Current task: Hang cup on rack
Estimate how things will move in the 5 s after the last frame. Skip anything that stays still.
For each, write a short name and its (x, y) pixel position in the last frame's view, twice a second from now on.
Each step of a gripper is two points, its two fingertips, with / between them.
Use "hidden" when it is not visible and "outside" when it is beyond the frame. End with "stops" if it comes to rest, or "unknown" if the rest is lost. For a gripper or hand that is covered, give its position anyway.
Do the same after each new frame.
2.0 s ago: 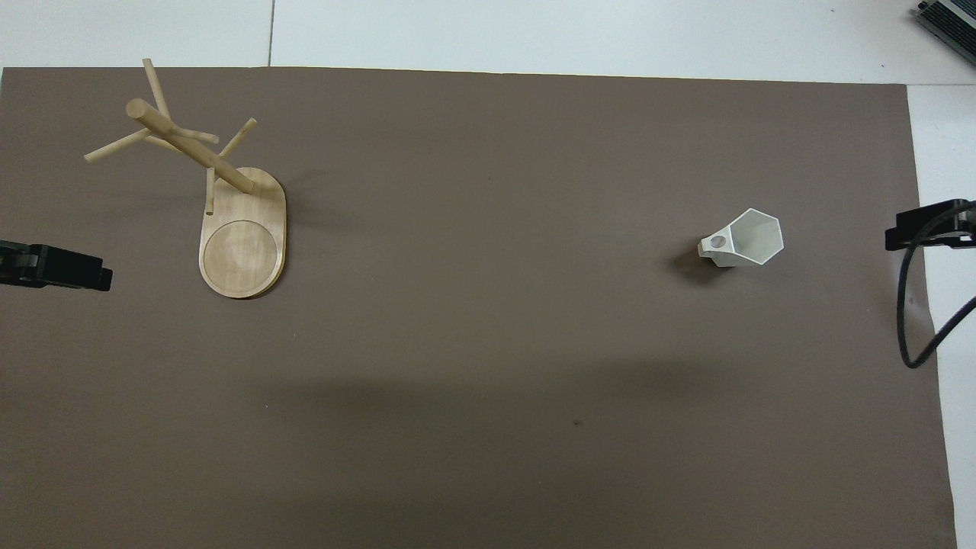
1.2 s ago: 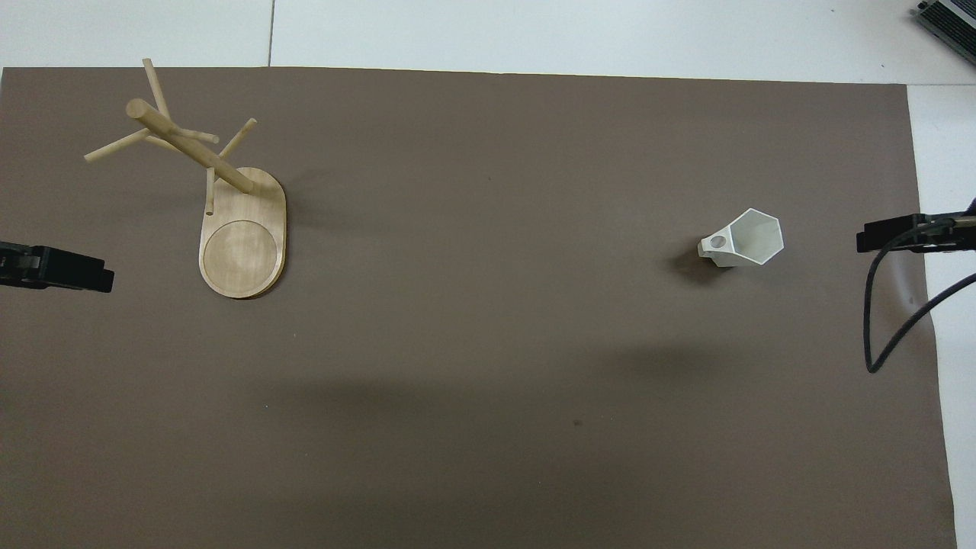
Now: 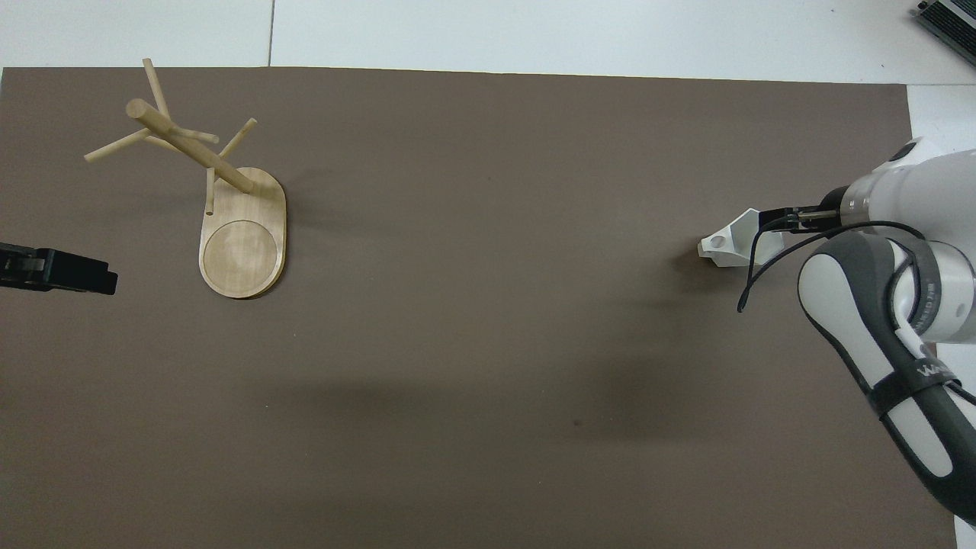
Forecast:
white faceted cup: (744, 239) (744, 239) (744, 239) (746, 234) (747, 210) (692, 218) (596, 234) (477, 263) (417, 260) (379, 247) (369, 245)
robot's left gripper: (97, 283)/(5, 277) (97, 284)/(6, 278) (92, 283)/(1, 278) (97, 284)/(7, 275) (100, 285)/(9, 274) (108, 283)/(28, 253) (146, 278)/(91, 226) (183, 273)/(145, 206) (212, 312)/(184, 237) (287, 306)/(258, 225) (322, 305)/(295, 224)
robot's right gripper: (818, 225)/(760, 226) (798, 234)/(743, 235) (775, 242)/(749, 242) (762, 242)/(760, 242) (771, 220)/(769, 220) (721, 221)/(718, 221) (637, 238)/(636, 238) (500, 267)/(497, 267) (456, 276)/(454, 275) (419, 260)/(416, 259) (414, 258)/(411, 257)

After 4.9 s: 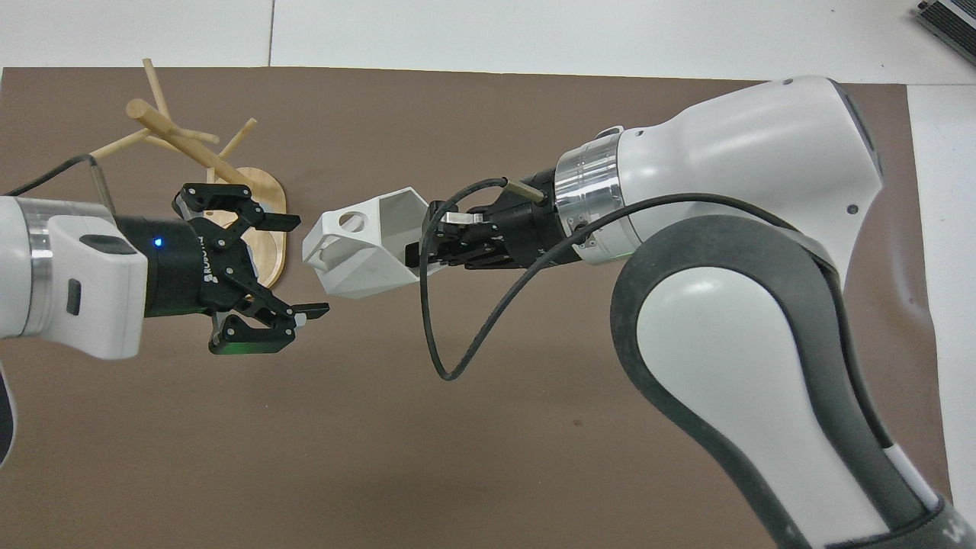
white faceted cup: (369, 246) (366, 244) (370, 241) (369, 244) (367, 242) (362, 241) (340, 231) (305, 219) (290, 201) (268, 189) (257, 172)
robot's left gripper: (318, 305)/(290, 224) (352, 298)/(326, 218) (368, 300)/(344, 226) (369, 294)/(349, 232) (370, 294)/(350, 233) (363, 292)/(342, 232) (338, 287)/(307, 236) (305, 272)/(267, 236) (301, 249)/(260, 229) (277, 232)/(233, 219) (274, 211)/(230, 203)
robot's right gripper: (414, 258)/(411, 257) (410, 258)/(407, 257) (413, 256)/(410, 255) (414, 258)/(411, 257) (416, 258)/(405, 254) (447, 263)/(387, 240) (499, 250)/(430, 238) (673, 188)/(602, 179) (898, 167)/(820, 161) (963, 198)/(879, 192) (957, 243)/(875, 235)

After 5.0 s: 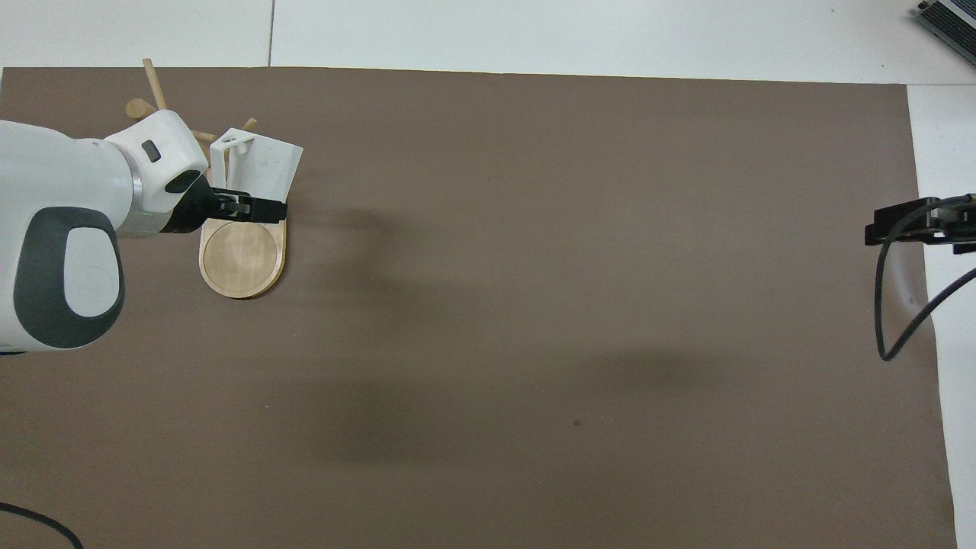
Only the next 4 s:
white faceted cup: (256, 171) (242, 160) (232, 158) (226, 154) (217, 131) (219, 146) stops
robot's left gripper: (274, 211)/(230, 203) (262, 192)/(216, 189) (251, 190)/(205, 189) (249, 198)/(204, 201) (244, 195)/(186, 202) (205, 216)/(138, 224) (132, 227)/(45, 229) (112, 234)/(19, 235) (112, 256)/(21, 250)

